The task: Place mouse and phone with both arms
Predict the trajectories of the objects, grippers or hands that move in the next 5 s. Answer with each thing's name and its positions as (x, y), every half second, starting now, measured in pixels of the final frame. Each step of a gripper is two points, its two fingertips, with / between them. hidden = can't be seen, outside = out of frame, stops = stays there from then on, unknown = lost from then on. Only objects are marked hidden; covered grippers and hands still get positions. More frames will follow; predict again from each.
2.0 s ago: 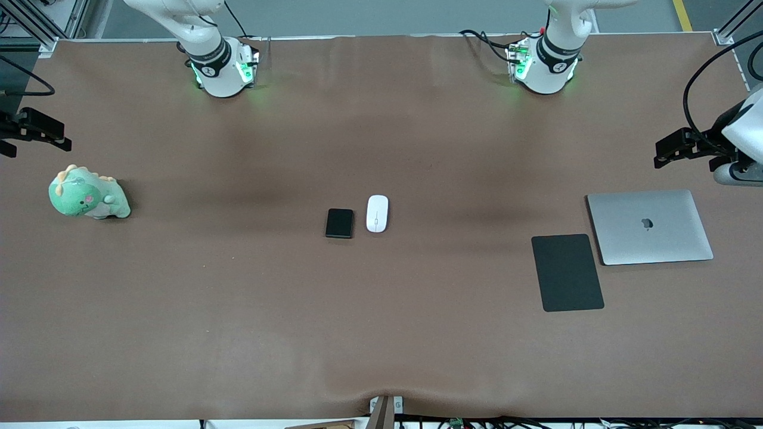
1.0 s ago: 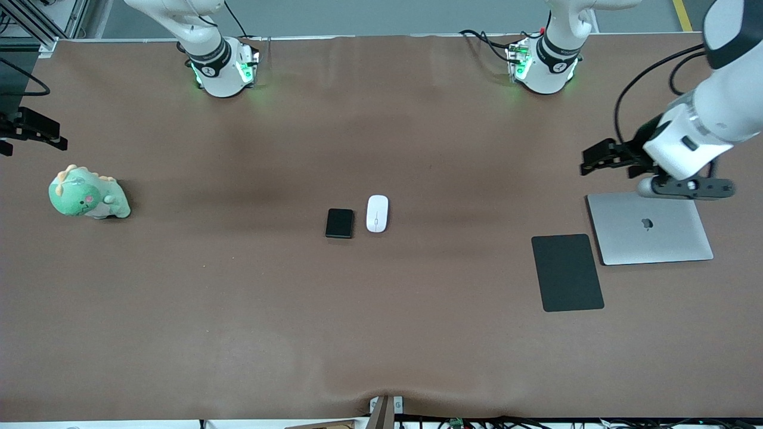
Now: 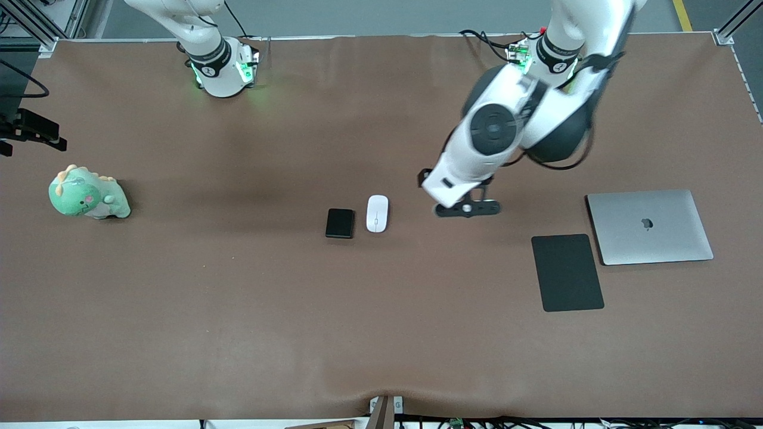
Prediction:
white computer mouse: (377, 213) (377, 213) (377, 213) (377, 213) (377, 213) (378, 214) (379, 215) (397, 223) (438, 238) (510, 256) (560, 262)
robot's left gripper: (430, 186)/(468, 184) (397, 195)/(431, 191) (385, 200)/(418, 198) (368, 199)/(398, 200) (361, 209)/(391, 210) (363, 211)/(393, 213) (367, 214)/(387, 215) (375, 213)/(396, 213) (423, 236)/(447, 234) (495, 257)/(519, 255) (554, 262)/(578, 262)
robot's right gripper: (14, 151)/(64, 147) (17, 153)/(67, 148) (26, 163)/(74, 158) (25, 165)/(73, 160) (34, 171)/(81, 166) (53, 178)/(99, 171) (83, 187)/(126, 178) (104, 195)/(145, 184) (142, 206)/(180, 193) (208, 209)/(243, 199) (255, 204)/(289, 196)

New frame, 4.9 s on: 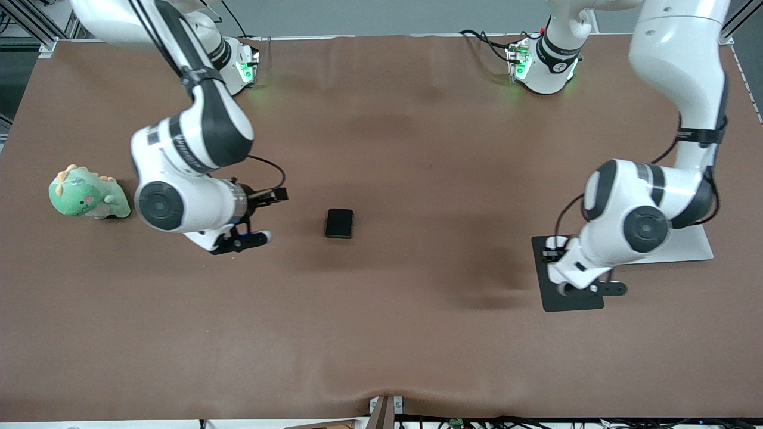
white computer mouse: (559, 261) (566, 271) (568, 274) stops
small black phone: (340, 223) (340, 223) (340, 223) (340, 223) (340, 223) (340, 223) (338, 222) (329, 220) (320, 217) (259, 212) (199, 217)
robot's left gripper: (546, 260)/(570, 259) (557, 272)/(579, 271) (557, 276)/(578, 276) (557, 279)/(577, 277) (555, 279)/(587, 277) (591, 260)/(630, 258) (623, 211)/(670, 212) (649, 159)/(701, 163) (656, 138)/(709, 144) (650, 145)/(702, 151) (642, 150)/(693, 155)
robot's right gripper: (248, 204)/(283, 196) (283, 206)/(316, 201) (303, 206)/(334, 205) (315, 220)/(345, 221) (325, 223)/(355, 225) (323, 224)/(352, 225) (322, 225)/(351, 226) (326, 225)/(350, 226) (308, 216)/(333, 219) (250, 211)/(277, 215) (179, 216)/(206, 217)

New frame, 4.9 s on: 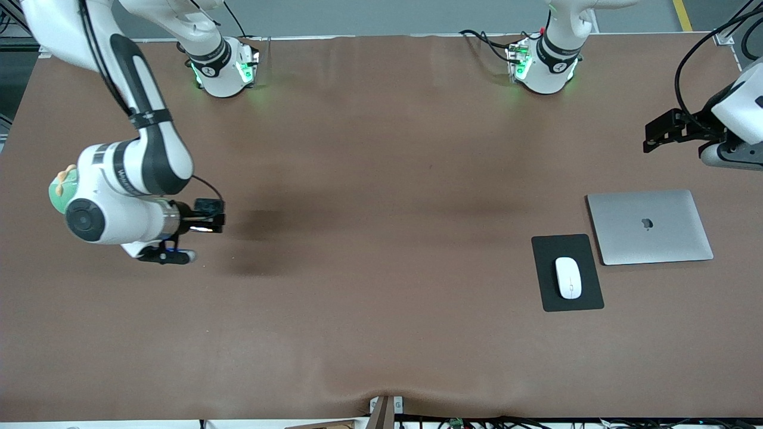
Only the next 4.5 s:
small black phone: (207, 216) (178, 219) stops
robot's left gripper: (646, 149)/(697, 154) (641, 150)/(692, 154) (644, 150)/(695, 154) (644, 147)/(696, 151) (641, 146)/(693, 151) (639, 146)/(691, 151) (630, 145)/(682, 151) (633, 145)/(685, 151) (636, 145)/(688, 151) (648, 147)/(700, 151)
robot's right gripper: (195, 216)/(222, 218) (165, 222)/(191, 222) (166, 220)/(189, 220) (165, 220)/(192, 221) (152, 234)/(183, 229) (87, 267)/(127, 260) (19, 276)/(72, 265) (4, 196)/(57, 184) (21, 161)/(71, 150) (46, 153)/(95, 147)

